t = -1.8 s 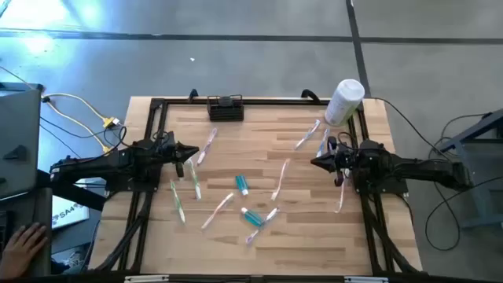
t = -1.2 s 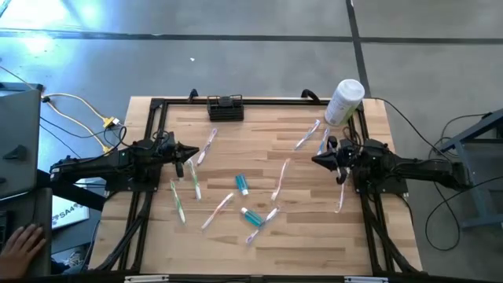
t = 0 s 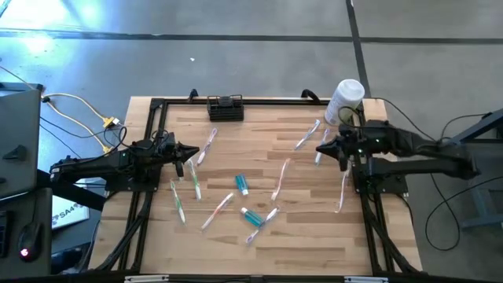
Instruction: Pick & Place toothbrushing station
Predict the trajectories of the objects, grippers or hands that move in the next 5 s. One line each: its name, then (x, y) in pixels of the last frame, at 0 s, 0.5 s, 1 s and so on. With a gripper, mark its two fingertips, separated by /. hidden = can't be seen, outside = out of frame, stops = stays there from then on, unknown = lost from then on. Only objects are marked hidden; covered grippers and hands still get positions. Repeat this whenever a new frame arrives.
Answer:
robot's right gripper: (315, 149)/(315, 149) (295, 148)/(295, 148) (295, 150)/(296, 146) (310, 157)/(312, 151) (319, 150)/(325, 148) (319, 150)/(325, 150) (318, 141)/(324, 142) (320, 142)/(326, 143) (319, 142)/(325, 143) (320, 147)/(326, 147) (320, 148)/(323, 148)

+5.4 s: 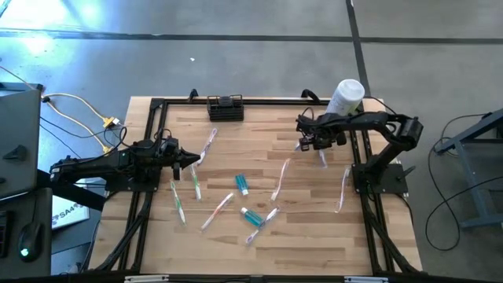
blue wrapped toothbrush: (321, 149) (320, 159) (309, 160) (286, 153) (281, 150) (277, 147) (277, 146) (277, 147) (277, 147) (277, 147) (279, 143)
robot's left gripper: (200, 158)/(200, 159) (200, 159)/(200, 160) (201, 157)/(201, 158) (197, 157)/(196, 158) (196, 142)/(195, 148) (229, 132)/(229, 140) (266, 136)/(266, 143) (275, 134)/(274, 142) (277, 135)/(276, 141) (276, 138)/(276, 139) (277, 135)/(277, 135)
robot's right gripper: (320, 150)/(321, 150) (319, 156)/(320, 156) (304, 157)/(304, 157) (283, 152)/(283, 152) (278, 152)/(278, 151) (274, 147)/(274, 147) (274, 149)/(274, 149) (274, 150)/(274, 149) (274, 150)/(274, 150) (274, 151)/(275, 149) (276, 157)/(276, 147)

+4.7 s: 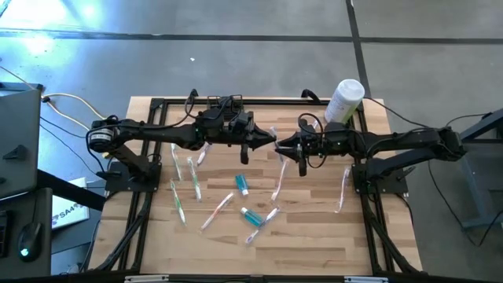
blue wrapped toothbrush: (277, 146) (280, 141) (252, 110) (230, 91) (219, 89) (211, 90) (206, 91) (211, 96) (213, 99) stops
robot's left gripper: (276, 138)/(276, 138) (279, 132)/(279, 132) (258, 111)/(258, 111) (226, 78)/(227, 78) (213, 80)/(213, 80) (209, 79)/(209, 79) (207, 83)/(207, 83) (213, 87)/(213, 87) (215, 91)/(215, 92) stops
robot's right gripper: (274, 151)/(275, 146) (281, 157)/(281, 145) (303, 145)/(303, 133) (304, 129)/(307, 118) (303, 126)/(307, 115) (299, 126)/(302, 116) (299, 126)/(302, 116) (299, 125)/(303, 115) (299, 125)/(303, 115) (299, 125)/(303, 115) (295, 128)/(299, 117)

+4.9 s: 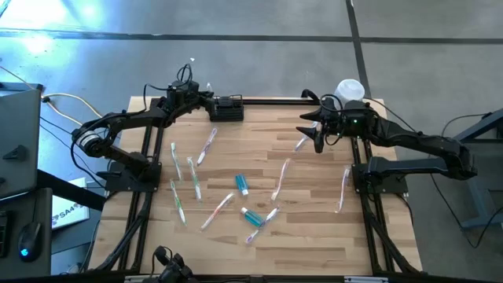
robot's left gripper: (212, 92)/(214, 93) (211, 92)/(214, 93) (206, 85)/(214, 87) (208, 86)/(212, 95) (216, 137)/(212, 150) (220, 166)/(213, 180) (223, 166)/(217, 179) (225, 159)/(220, 173) (224, 158)/(219, 172) (224, 146)/(219, 169) (226, 150)/(222, 171)
robot's right gripper: (295, 128)/(299, 117) (295, 127)/(298, 117) (295, 127)/(298, 117) (295, 128)/(298, 118) (294, 133)/(296, 123) (296, 147)/(295, 140) (294, 150)/(294, 142) (292, 145)/(295, 138) (293, 144)/(296, 139) (293, 148)/(296, 141) (293, 155)/(296, 149)

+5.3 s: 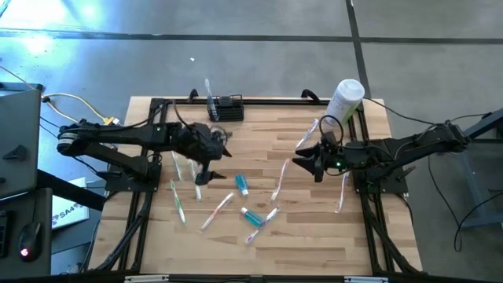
teal toothpaste tube: (242, 185) (242, 185) (242, 185) (242, 185) (242, 185) (243, 187) (240, 185) (235, 184) (239, 180) (249, 172) (262, 162)
robot's left gripper: (231, 158)/(226, 178) (239, 169)/(226, 185) (244, 174)/(231, 189) (244, 176)/(232, 190) (244, 179)/(232, 192) (240, 183)/(235, 188) (238, 182)/(236, 185) (228, 184)/(227, 187) (229, 178)/(227, 181) (244, 170)/(242, 174) (259, 167)/(256, 171)
robot's right gripper: (292, 160)/(295, 153) (288, 169)/(291, 162) (288, 171)/(291, 165) (288, 171)/(291, 165) (288, 171)/(291, 165) (288, 171)/(291, 165) (288, 172)/(291, 165) (288, 172)/(291, 165) (294, 192)/(293, 184) (294, 181)/(293, 167) (305, 152)/(311, 137)

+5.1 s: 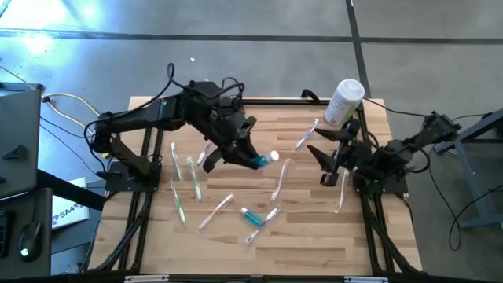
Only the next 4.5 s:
teal toothpaste tube: (265, 160) (275, 157) (280, 159) (283, 159) (286, 159) (285, 162) (283, 165) stops
robot's left gripper: (262, 164)/(259, 167) (272, 162)/(269, 166) (278, 163)/(275, 167) (281, 164)/(278, 167) (283, 164)/(281, 168) (283, 165)/(280, 169) (277, 170)/(275, 173) stops
robot's right gripper: (308, 147)/(314, 132) (304, 164)/(305, 145) (296, 165)/(298, 146) (294, 167)/(293, 148) (290, 167)/(289, 149) (291, 172)/(288, 153) (293, 175)/(290, 158) (293, 177)/(289, 160) (289, 178)/(284, 162) (288, 173)/(286, 166)

